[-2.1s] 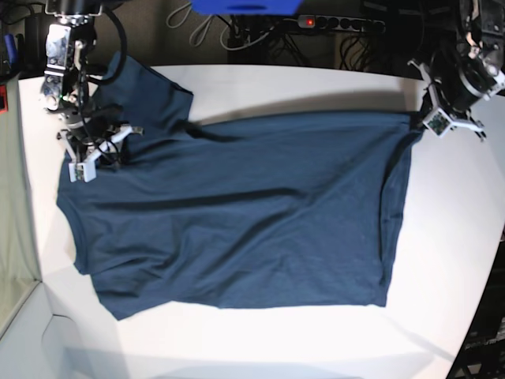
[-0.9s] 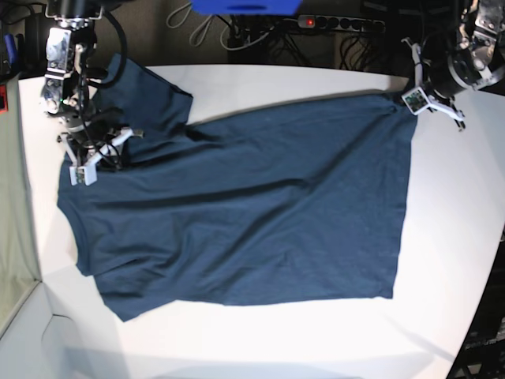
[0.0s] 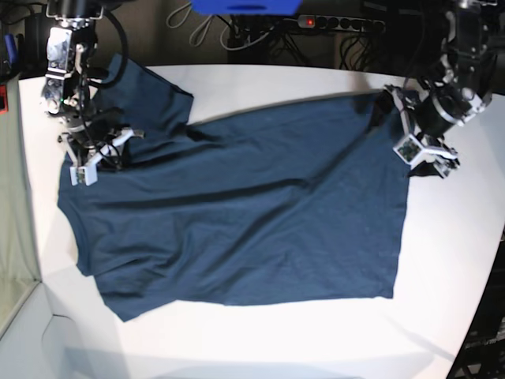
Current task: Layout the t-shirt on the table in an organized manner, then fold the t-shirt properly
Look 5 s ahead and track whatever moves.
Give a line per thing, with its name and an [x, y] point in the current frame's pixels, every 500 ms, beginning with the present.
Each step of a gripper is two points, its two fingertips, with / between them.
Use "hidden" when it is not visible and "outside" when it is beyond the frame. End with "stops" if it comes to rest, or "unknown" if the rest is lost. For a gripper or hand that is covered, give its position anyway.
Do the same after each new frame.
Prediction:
dark blue t-shirt: [231, 198] [231, 198] [245, 183] [245, 183] [243, 186] [239, 192] [234, 199] [230, 203] stops
robot's left gripper: [409, 170]/[375, 133] [386, 166]/[363, 123] [403, 118]/[395, 70] [424, 177]/[395, 132] [403, 191]/[369, 160] [404, 232]/[371, 207] [419, 263]/[387, 236] [455, 265]/[417, 239] [431, 189]/[395, 156] [483, 179]/[442, 155] [469, 180]/[428, 161]
robot's right gripper: [128, 163]/[113, 163] [128, 163]/[113, 163] [127, 167]/[112, 167] [126, 170]/[111, 169] [129, 190]/[113, 190] [144, 185]/[128, 186] [131, 173]/[116, 174] [115, 197]/[98, 197] [186, 156]/[169, 163] [216, 145]/[200, 154] [177, 124]/[161, 130]

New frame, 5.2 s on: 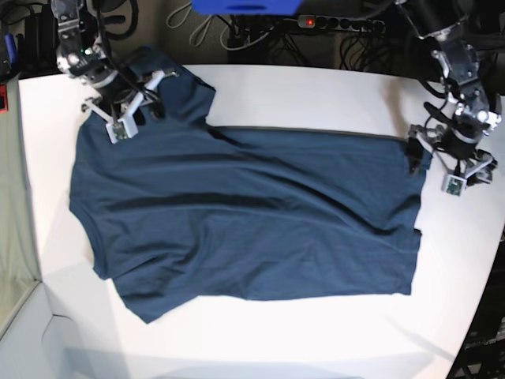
dark blue t-shirt: [230, 203] [230, 203] [230, 203] [230, 203] [230, 202] [234, 201] [234, 201] [234, 201] [234, 201] [233, 213] [231, 227]
robot's left gripper: [455, 186]/[412, 172] [437, 177]/[395, 165] [434, 176]/[393, 165] [423, 172]/[399, 165] [420, 168]/[401, 162] [413, 161]/[411, 160] [418, 172]/[416, 172] [424, 172]/[422, 171] [424, 170]/[421, 169] [424, 169]/[421, 169] [428, 213]/[426, 212]
robot's right gripper: [161, 119]/[144, 124] [164, 117]/[147, 122] [164, 118]/[147, 122] [164, 118]/[147, 122] [163, 121]/[147, 126] [164, 122]/[147, 126] [164, 122]/[147, 127] [178, 105]/[155, 111] [145, 87]/[118, 90] [131, 92]/[105, 92] [106, 126]/[105, 126]

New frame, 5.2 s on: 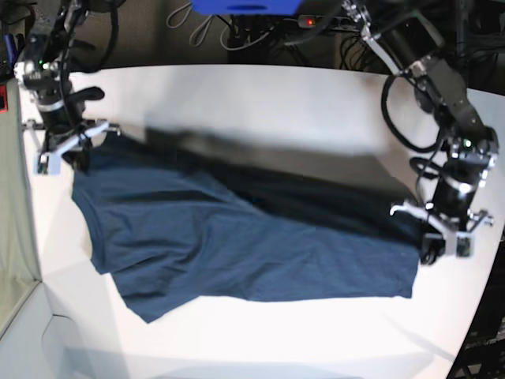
dark blue t-shirt: [230, 233] [223, 281] [214, 327] [197, 360] [187, 343] [212, 260] [221, 242] [230, 223] [230, 219] [231, 217] [232, 215]
robot's left gripper: [425, 259]/[423, 258] [362, 372]/[360, 371] outside outside outside [376, 273]/[374, 271] [410, 207]/[407, 206] [406, 170]/[404, 169] [413, 145]/[392, 134] [463, 159]/[437, 154] outside/[498, 176]
robot's right gripper: [85, 170]/[84, 170] [47, 299]/[46, 299] outside outside [2, 337]/[2, 337] [59, 218]/[58, 218] [70, 160]/[69, 160] [77, 122]/[77, 122] [97, 101]/[80, 104] [92, 99]/[75, 100] [146, 111]/[145, 112]

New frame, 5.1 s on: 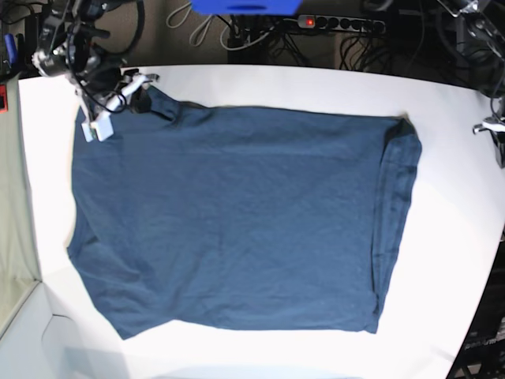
dark blue t-shirt: [233, 215] [232, 213] [231, 208] [231, 205] stops
robot's left gripper: outside/[499, 166] [503, 160]/[503, 160] outside [401, 201]/[401, 201] [396, 159]/[395, 158] [467, 154]/[467, 154] [380, 171]/[380, 171] [383, 174]/[383, 174] [370, 219]/[370, 219] [379, 226]/[379, 226] [443, 222]/[443, 222]
robot's right gripper: [148, 112]/[147, 112] [170, 107]/[169, 107] [165, 62]/[164, 62] [159, 60]/[158, 60] [157, 73]/[157, 73] [157, 79]/[157, 79] [157, 81]/[156, 81] [128, 118]/[127, 118] [135, 162]/[134, 162] [125, 155]/[124, 155] [120, 156]/[119, 156]

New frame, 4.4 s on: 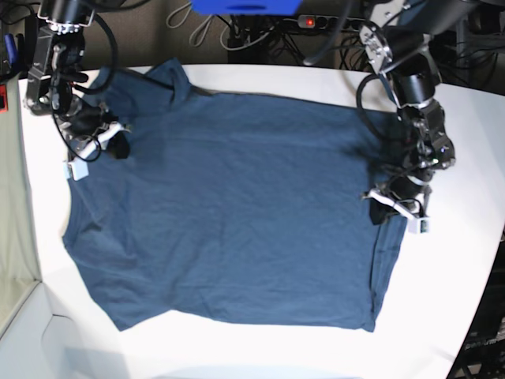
robot's left gripper: [372, 225]/[372, 225] [423, 221]/[423, 221] [482, 213]/[482, 213] [450, 201]/[450, 201] [432, 167]/[432, 167] [459, 174]/[459, 174] [402, 178]/[402, 178] [424, 171]/[424, 171] [468, 205]/[468, 205] [466, 219]/[466, 219] [419, 175]/[418, 175]
robot's right gripper: [127, 155]/[126, 155] [121, 156]/[120, 156] [120, 156]/[120, 156] [138, 158]/[137, 158] [93, 151]/[90, 151] [70, 178]/[68, 178] [55, 204]/[53, 204] [57, 194]/[55, 193] [80, 166]/[77, 166] [97, 171]/[94, 170] [104, 215]/[102, 214]

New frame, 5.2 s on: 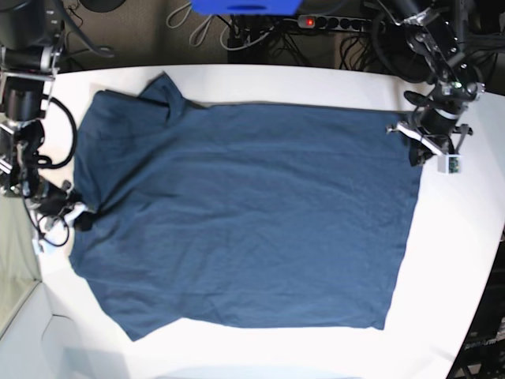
dark blue t-shirt: [238, 210] [238, 208] [238, 208] [238, 208] [238, 208] [238, 208] [238, 208] [238, 208] [237, 209] [234, 212] [232, 219]
robot's left gripper: [413, 165]/[412, 165] [437, 163]/[431, 163] [451, 133]/[428, 134] [443, 114]/[411, 115] [429, 122]/[400, 122] [410, 125]/[409, 125] [410, 125]/[409, 125] [410, 125]/[409, 125] [410, 125]/[409, 125] [423, 150]/[422, 150] [423, 169]/[422, 169]
robot's right gripper: [90, 230]/[88, 229] [78, 203]/[76, 203] [65, 158]/[63, 158] [60, 119]/[40, 118] [76, 107]/[53, 109] [99, 91]/[75, 94] [115, 91]/[92, 94] [114, 90]/[91, 92] [108, 92]/[100, 93] [100, 108]/[99, 108] [84, 150]/[83, 150]

